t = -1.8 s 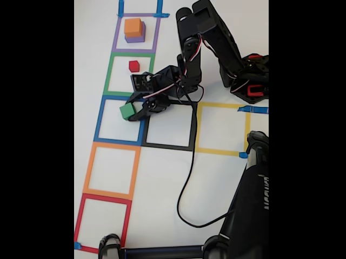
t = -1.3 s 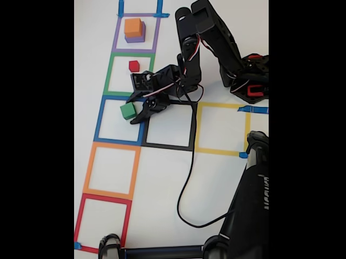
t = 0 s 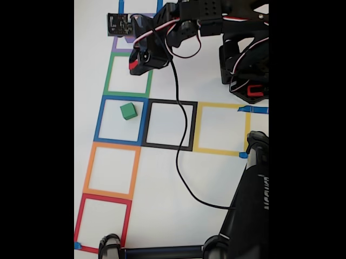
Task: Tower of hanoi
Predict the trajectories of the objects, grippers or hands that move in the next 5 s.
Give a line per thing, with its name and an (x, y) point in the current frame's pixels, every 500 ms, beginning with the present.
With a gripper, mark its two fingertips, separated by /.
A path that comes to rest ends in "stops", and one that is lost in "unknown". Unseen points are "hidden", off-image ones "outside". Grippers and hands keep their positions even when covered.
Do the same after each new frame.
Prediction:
small red cube: (134, 66) (134, 66) (134, 66) (134, 66) (134, 66) (134, 66) (134, 66) (134, 67) (134, 68) (134, 67) (128, 63)
black robot gripper: (130, 63)/(131, 73) (140, 49)/(138, 61) (149, 35)/(146, 49) (147, 40)/(141, 59) (139, 46)/(134, 66) (137, 53)/(133, 73) (135, 57)/(131, 78) (133, 60)/(130, 80) (133, 61)/(130, 77) (133, 61)/(130, 73) (127, 57)/(125, 70)

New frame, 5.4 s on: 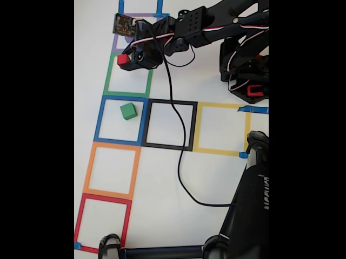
small red cube: (123, 60) (131, 42) (148, 50) (137, 79) (127, 96) (123, 102) (124, 103) (125, 103) (127, 104) (127, 105) (125, 107)
black robot gripper: (122, 54)/(121, 67) (132, 37)/(131, 52) (147, 44)/(149, 59) (135, 73)/(137, 88) (125, 90)/(127, 104) (120, 96)/(122, 110) (121, 97)/(123, 110) (123, 97)/(125, 111) (124, 98)/(127, 112) stops

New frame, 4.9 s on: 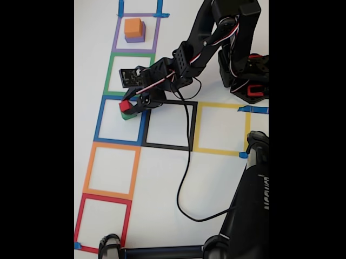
black robot gripper: (123, 100)/(125, 114) (123, 100)/(125, 114) (115, 98)/(118, 117) (112, 85)/(115, 102) (126, 49)/(127, 58) (143, 19)/(144, 30) outside outside outside (129, 0)/(113, 16) (131, 0)/(116, 19)

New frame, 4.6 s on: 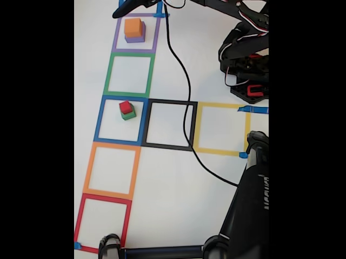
black robot gripper: (129, 0)/(113, 16) (132, 0)/(117, 20) (136, 0)/(121, 27) (137, 3)/(122, 38) (135, 8)/(121, 44) (134, 11)/(121, 46) (133, 13)/(120, 47) (133, 14)/(120, 45) (134, 16)/(122, 43) (135, 18)/(123, 41) (135, 19)/(124, 39)

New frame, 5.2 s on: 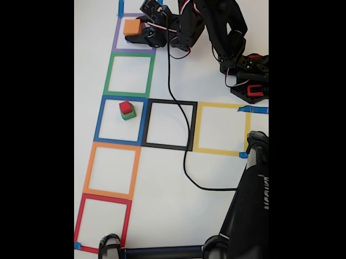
orange cube: (133, 28) (133, 29) (130, 29) (127, 29) (122, 28) hidden hidden (131, 0) (134, 25) (130, 56) (131, 59)
black robot gripper: (136, 19)/(125, 38) (137, 20)/(126, 37) (135, 20)/(125, 38) (133, 21)/(123, 39) (128, 21)/(119, 39) outside outside (138, 0)/(136, 10) (139, 16)/(135, 38) (136, 44)/(131, 66) (137, 48)/(131, 69)

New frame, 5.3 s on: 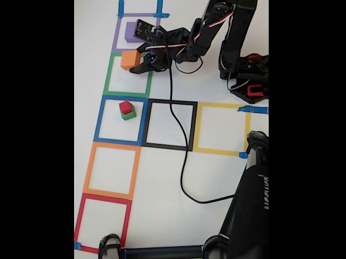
orange cube: (131, 60) (134, 64) (129, 65) (131, 66) (133, 67) stops
black robot gripper: (137, 50)/(130, 71) (138, 54)/(132, 74) (134, 56)/(128, 76) (135, 56)/(130, 77) (136, 57)/(132, 79) (135, 58)/(131, 83) (132, 52)/(129, 71) (128, 45)/(128, 59) (128, 46)/(130, 59) (133, 58)/(136, 76) (138, 70)/(142, 93)

